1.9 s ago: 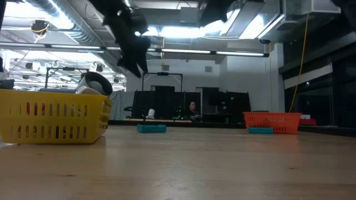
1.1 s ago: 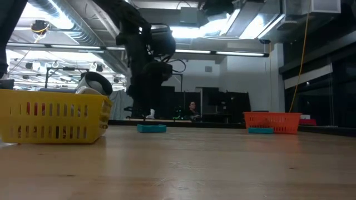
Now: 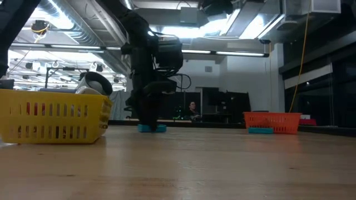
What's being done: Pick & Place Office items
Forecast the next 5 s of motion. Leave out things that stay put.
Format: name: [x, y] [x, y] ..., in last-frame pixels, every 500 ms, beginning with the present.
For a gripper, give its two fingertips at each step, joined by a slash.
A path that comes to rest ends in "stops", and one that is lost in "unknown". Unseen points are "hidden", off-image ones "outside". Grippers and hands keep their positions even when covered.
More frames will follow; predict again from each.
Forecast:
teal rectangular eraser: [152, 128] [192, 109] [231, 84] [247, 95] [256, 102] hidden hidden hidden hidden hidden hidden
robot's left gripper: [145, 138]/[150, 138] [194, 103]/[198, 99] [230, 87]/[234, 83] [252, 94]/[256, 90] [257, 108]/[260, 104] [257, 107]/[264, 97] [227, 50]/[232, 41] [174, 27]/[179, 21] [167, 30]/[171, 23] stops
robot's right gripper: [203, 7]/[205, 14] outside outside outside outside outside outside [246, 18]/[250, 25] [249, 75]/[250, 75] [262, 107]/[262, 107] [259, 115]/[260, 115]

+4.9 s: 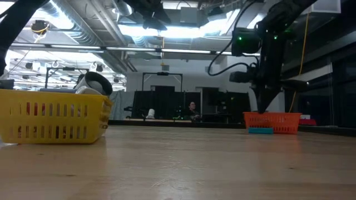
teal rectangular eraser: [261, 131] [261, 131] [261, 131] [261, 131] [261, 131] [261, 131] [261, 131] [255, 131] stops
robot's right gripper: [260, 113]/[260, 113] [269, 127]/[269, 127] [264, 125]/[264, 125] [259, 125]/[259, 125] [252, 131]/[252, 131] [250, 117]/[250, 117] [263, 127]/[263, 127] [259, 128]/[259, 128] [247, 121]/[247, 121] [230, 95]/[239, 100] [237, 103]/[248, 108]

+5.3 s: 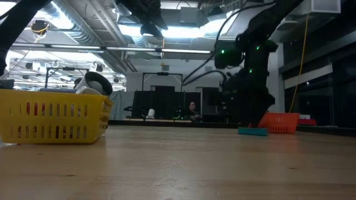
teal rectangular eraser: [253, 132] [253, 132] [254, 131] [216, 95] [232, 83] [259, 89] [272, 102] hidden hidden hidden hidden
robot's left gripper: [164, 37]/[168, 30] [164, 37]/[168, 30] [161, 38]/[165, 32] [161, 38]/[165, 31] [161, 38]/[165, 31] [160, 38]/[165, 31] [161, 35]/[166, 29] [159, 21]/[165, 11] outside outside outside
robot's right gripper: [245, 126]/[253, 128] [242, 134]/[250, 135] [244, 134]/[249, 135] [199, 92]/[204, 96] [223, 77]/[227, 79] [257, 96]/[260, 96] [258, 99]/[266, 100] [238, 55]/[246, 61] outside outside outside

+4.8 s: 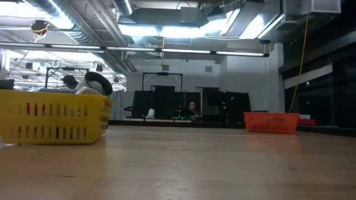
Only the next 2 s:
robot's left gripper: outside outside outside [81, 32]/[86, 22] [86, 57]/[93, 51]
robot's right gripper: outside outside outside/[290, 8] [279, 26]/[277, 36] [271, 54]/[272, 61]

